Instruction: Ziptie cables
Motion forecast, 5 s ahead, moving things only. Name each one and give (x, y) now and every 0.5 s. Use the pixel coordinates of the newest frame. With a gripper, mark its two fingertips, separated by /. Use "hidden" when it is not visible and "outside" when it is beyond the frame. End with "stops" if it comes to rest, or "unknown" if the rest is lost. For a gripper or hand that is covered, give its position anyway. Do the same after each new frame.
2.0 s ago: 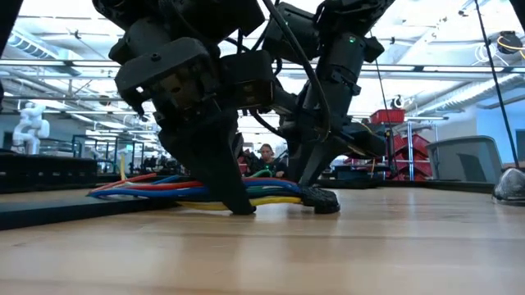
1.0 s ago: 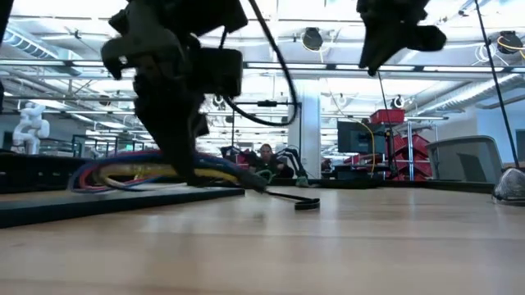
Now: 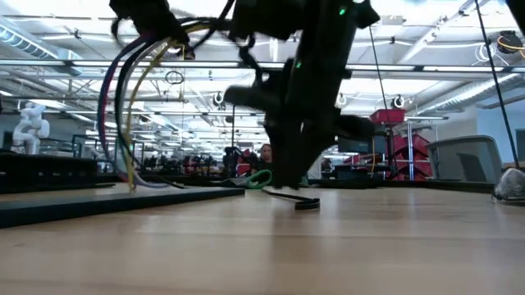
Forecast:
bundle of multicolored cables: (139, 98) (138, 97) (139, 97) (139, 97) (138, 97) (135, 97) (151, 94) (150, 94) (154, 92) (157, 88) (151, 89)
black zip tie: (297, 200) (308, 199) (304, 193) (299, 186) (284, 113) (267, 22) (279, 17) hidden hidden hidden hidden
robot's left gripper: (186, 42)/(186, 41) (182, 41)/(182, 40) (183, 42)/(182, 40) (184, 41)/(184, 40) (165, 36)/(165, 35) (172, 35)/(171, 34) (196, 6)/(195, 5) (195, 24)/(194, 22) (199, 14)/(198, 13) outside outside
robot's right gripper: (280, 185)/(291, 187) (291, 198)/(303, 198) (287, 220)/(298, 219) (287, 201)/(287, 201) (300, 88)/(300, 88) (259, 17)/(259, 17) (270, 8)/(270, 8) outside outside outside outside

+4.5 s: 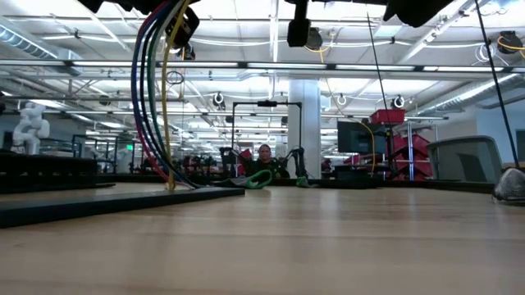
bundle of multicolored cables: (157, 88) (151, 89) (144, 90) (136, 91) (129, 92) (124, 92) (118, 93) (113, 94) (108, 94) (105, 94) (103, 94)
black zip tie: hidden hidden (239, 7) hidden hidden hidden hidden (111, 139) (106, 143) (103, 146) (98, 147)
robot's right gripper: outside outside outside outside outside outside outside (263, 101)/(263, 101) (205, 158)/(210, 158) (185, 156)/(189, 159) (167, 162)/(172, 164)

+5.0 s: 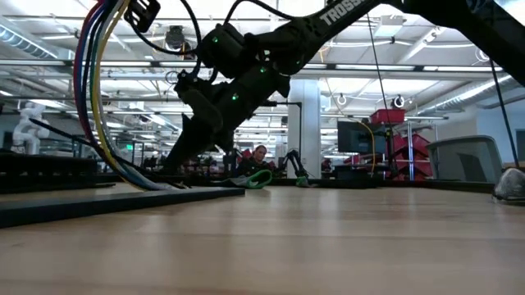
bundle of multicolored cables: (103, 94) (102, 94) (101, 94) (100, 94) (92, 97) (97, 97) stops
black zip tie: (98, 147) (133, 158) (167, 169) (201, 179) (201, 179) (201, 179) (229, 184) (258, 188) (275, 191) stops
flat black board: (111, 203) (111, 203) (111, 203) (111, 203) (111, 203) (111, 203) (117, 204) (123, 205) stops
robot's left gripper: outside outside outside outside (129, 23)/(127, 21) (142, 23)/(141, 22) (137, 27)/(135, 25) (136, 30)/(135, 28) (140, 25)/(139, 24) stops
robot's right gripper: (167, 162)/(172, 164) (165, 185)/(169, 186) (170, 184)/(170, 184) (237, 135)/(237, 135) (190, 142)/(194, 146) (192, 189)/(199, 192) (268, 186)/(272, 184) (194, 148)/(200, 152) (176, 165)/(183, 168) (181, 193)/(187, 194) (195, 201)/(195, 201)

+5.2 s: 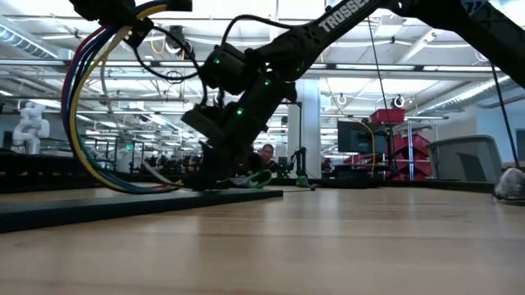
bundle of multicolored cables: (97, 100) (101, 105) (104, 110) (112, 108) (122, 104) (128, 102) (131, 102) (133, 101) (134, 102) (136, 105) (166, 105)
robot's left gripper: (140, 28)/(139, 27) (128, 43)/(127, 42) (134, 52)/(133, 51) (174, 39)/(173, 38) (189, 33)/(188, 32) (189, 31)/(188, 30) (193, 30)/(192, 29) (202, 28)/(201, 27) (203, 31)/(202, 30) (212, 27)/(212, 26) (225, 26)/(225, 25)
robot's right gripper: (202, 188)/(202, 188) (272, 156)/(272, 156) (282, 83)/(282, 83) (246, 29)/(246, 29) (231, 11)/(231, 11) (234, 18)/(234, 18) (237, 26)/(237, 26) (232, 5)/(232, 5) (227, 10)/(227, 10) (225, 13)/(225, 13) (218, 18)/(218, 18)

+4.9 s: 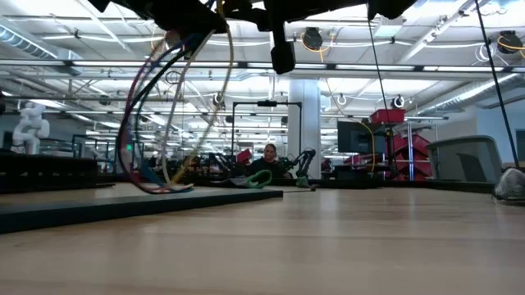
bundle of multicolored cables: (166, 105) (170, 104) (173, 103) (183, 102) (202, 97) (193, 95) (191, 98) (191, 109) (194, 142) (194, 158) (202, 163)
black zip tie: (275, 191) (275, 191) (275, 191) (275, 191) (275, 191) (275, 191) (295, 191) (306, 191) stops
robot's left gripper: (227, 27)/(226, 26) (208, 29)/(207, 28) (227, 17)/(227, 16) (229, 23)/(229, 22) outside (235, 10)/outside (225, 34)/(218, 6) (194, 62)/(185, 36) (179, 68)/(171, 49) (179, 68)/(172, 50) (180, 69)/(175, 54)
robot's right gripper: (219, 17)/(219, 17) (225, 26)/(225, 26) (224, 23)/(224, 23) (213, 4)/(213, 4) (211, 3)/(211, 3) (210, 5)/(210, 5) (207, 1)/(207, 1) (211, 20)/(211, 20) (232, 128)/(232, 128) (228, 204)/(228, 204) (204, 155)/(220, 167)

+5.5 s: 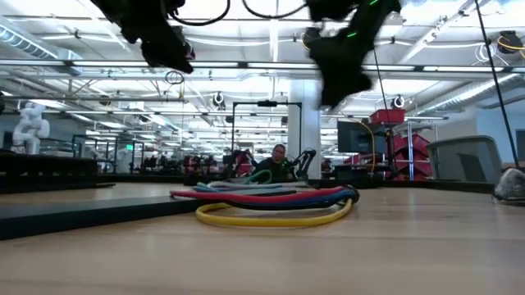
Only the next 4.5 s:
bundle of multicolored cables: (271, 203) (271, 203) (271, 203) (270, 203) (270, 202) (289, 193) (296, 169) (261, 135) (228, 119) (228, 119)
black zip tie: (302, 188) (302, 188) (302, 188) (302, 188) (304, 188) (311, 184) (309, 158) (287, 102) (258, 86) (258, 88)
robot's left gripper: (193, 71)/(189, 55) (240, 101)/(243, 74) (256, 127)/(262, 100) (230, 140)/(230, 121) (202, 146)/(191, 133) (200, 148)/(187, 137) (208, 136)/(202, 125) (224, 77)/(225, 66) (239, 12)/outside (240, 7)/outside
robot's right gripper: (321, 109)/(331, 115) (322, 99)/(341, 125) (356, 151)/(381, 173) (329, 174)/(353, 191) (328, 196)/(355, 203) (358, 212)/(364, 213) (329, 115)/(333, 117) (293, 37)/(296, 40) (257, 18)/(259, 22) (255, 15)/(256, 19)

